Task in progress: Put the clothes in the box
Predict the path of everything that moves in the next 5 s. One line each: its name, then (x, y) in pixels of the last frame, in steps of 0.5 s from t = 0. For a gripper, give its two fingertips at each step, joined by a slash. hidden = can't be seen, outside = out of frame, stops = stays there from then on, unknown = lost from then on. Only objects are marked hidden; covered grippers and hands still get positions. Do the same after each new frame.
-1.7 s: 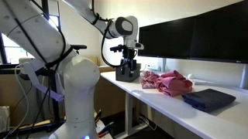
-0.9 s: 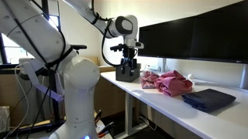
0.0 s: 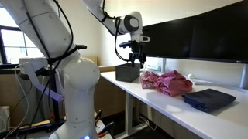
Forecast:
floral patterned cloth: (150, 80) (150, 80) (150, 80) (150, 80) (150, 81) (149, 81) (148, 81) (146, 80) (148, 78) (152, 66) (149, 54)
gripper: (142, 68)/(134, 67) (147, 64)/(139, 63) (152, 66)/(144, 66) (153, 72)/(145, 72) (154, 77)/(145, 77) (152, 81)/(144, 80) (148, 80)/(144, 79) (145, 80)/(142, 79) (148, 76)/(145, 76) (152, 63)/(149, 62) (150, 50)/(148, 50)

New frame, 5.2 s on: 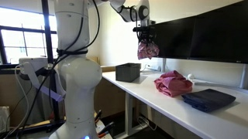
floral patterned cloth: (148, 50) (138, 51) (130, 55) (128, 60) (126, 64) (127, 70) hidden hidden hidden (129, 71) (129, 71)
gripper: (147, 47)/(145, 47) (138, 48)/(136, 48) (131, 52)/(129, 51) (127, 57)/(125, 56) (125, 63)/(123, 63) (128, 71)/(125, 70) (129, 77)/(127, 76) (132, 75)/(127, 75) (136, 68)/(128, 68) (140, 60)/(132, 60) (153, 53)/(144, 53)

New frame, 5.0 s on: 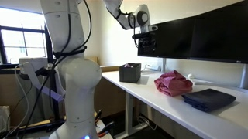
gripper: (153, 53)/(144, 53) (166, 55)/(156, 54) (179, 60)/(168, 60) (186, 68)/(174, 67) (192, 77)/(178, 75) (186, 82)/(173, 79) (177, 81)/(166, 78) (182, 84)/(170, 80) (187, 86)/(173, 81) (181, 69)/(169, 66) (183, 58)/(169, 56)

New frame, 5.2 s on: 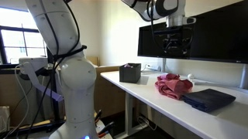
gripper: (182, 58)/(168, 57) (182, 59)/(168, 57) (185, 63)/(171, 62) (186, 69)/(173, 67) (185, 72)/(173, 70) (185, 75)/(173, 72) (184, 80)/(172, 77) (181, 85)/(169, 81) (179, 89)/(167, 85) (177, 91)/(165, 87) (175, 92)/(166, 89)

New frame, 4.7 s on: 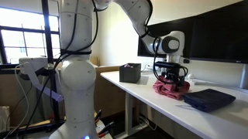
plain pink cloth: (171, 88) (171, 88) (172, 88) (170, 83) (164, 69) (157, 61) (148, 50) (138, 53) (134, 59) (132, 64) (131, 68)
gripper: (176, 92)/(165, 88) (172, 92)/(167, 90) (169, 91)/(167, 90) (170, 85)/(168, 84) (165, 68)/(163, 67) (158, 60)/(157, 60) (149, 49)/(148, 49) (138, 51)/(137, 51) (135, 58)/(134, 58) (132, 66)/(131, 66) (131, 71)/(130, 70)

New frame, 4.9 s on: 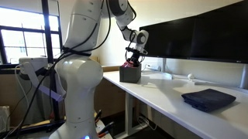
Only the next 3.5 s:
gripper: (131, 70)/(130, 70) (134, 71)/(132, 71) (138, 70)/(132, 69) (139, 66)/(132, 66) (139, 61)/(131, 61) (143, 54)/(135, 55) (154, 49)/(146, 50) (162, 50)/(153, 51)

